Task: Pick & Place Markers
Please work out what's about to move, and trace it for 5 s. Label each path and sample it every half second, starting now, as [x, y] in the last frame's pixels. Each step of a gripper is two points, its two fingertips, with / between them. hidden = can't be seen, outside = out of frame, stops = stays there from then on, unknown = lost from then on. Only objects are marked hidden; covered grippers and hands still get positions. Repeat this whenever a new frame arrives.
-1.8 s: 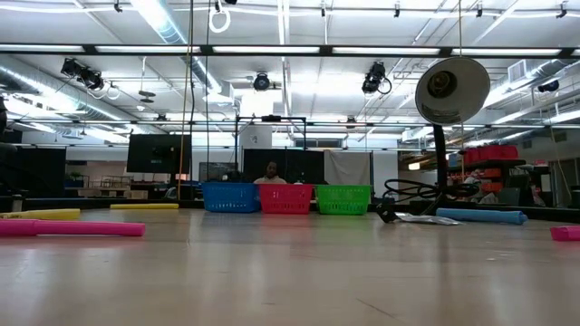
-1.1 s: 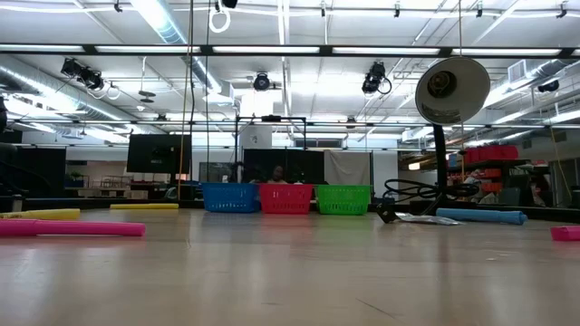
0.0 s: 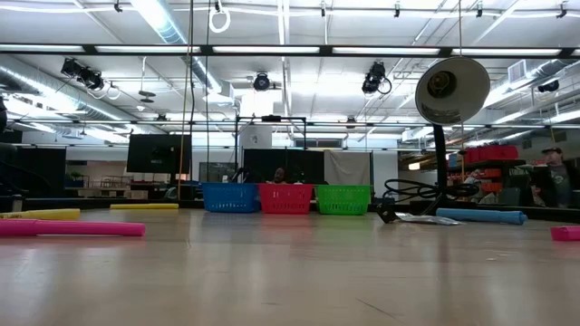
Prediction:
red marker: hidden [340, 2] [337, 14] [337, 40] [339, 70] [338, 101] [337, 132] [336, 163] [337, 181] [338, 193] hidden
robot's right gripper: outside outside/[317, 5] [331, 19]/[336, 22] [328, 33]/[333, 36] [335, 81]/[340, 82] [351, 107]/[356, 108] [343, 136]/[348, 137] [332, 169]/[338, 169] [333, 188]/[338, 187] [333, 193]/[339, 193] [330, 194]/[345, 192]

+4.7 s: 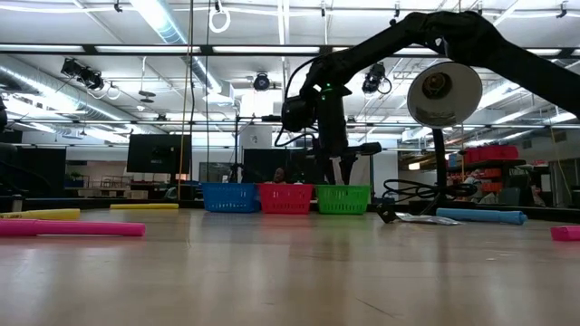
robot's right gripper: [337, 193]/[342, 193] [326, 194]/[345, 192] [323, 186]/[344, 185] [316, 152]/[336, 154] [325, 140]/[341, 143] [324, 122]/[325, 128] [374, 131]/[365, 135] [471, 165]/[457, 167] [485, 178]/[482, 179] [464, 179]/[475, 180] [464, 189]/[480, 190]

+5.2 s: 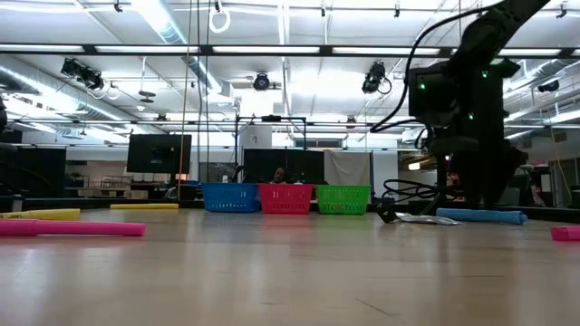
blue marker: [481, 216] [481, 216] [483, 216] [423, 151] [356, 76] [326, 32] hidden hidden hidden hidden hidden
robot's right gripper: [472, 207]/[488, 207] [480, 225]/[494, 224] [484, 223]/[486, 223] [424, 159]/[426, 160] [352, 79]/[354, 83] [315, 3]/[316, 8] outside outside outside outside outside

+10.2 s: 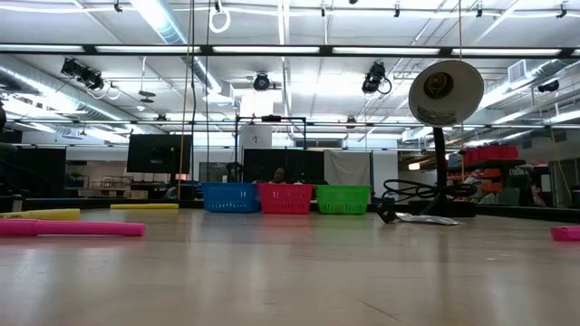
blue marker: hidden hidden hidden [330, 57] [334, 95] [339, 138] [343, 161] [345, 184] [347, 199] [346, 205] hidden
robot's right gripper: outside [365, 4]/[369, 3] [335, 16]/[339, 15] [324, 51]/[328, 50] [330, 105]/[334, 105] [338, 143]/[343, 143] [338, 163]/[343, 163] [343, 186]/[348, 185] [343, 196]/[349, 196] [334, 197]/[354, 195] [324, 181]/[345, 182]

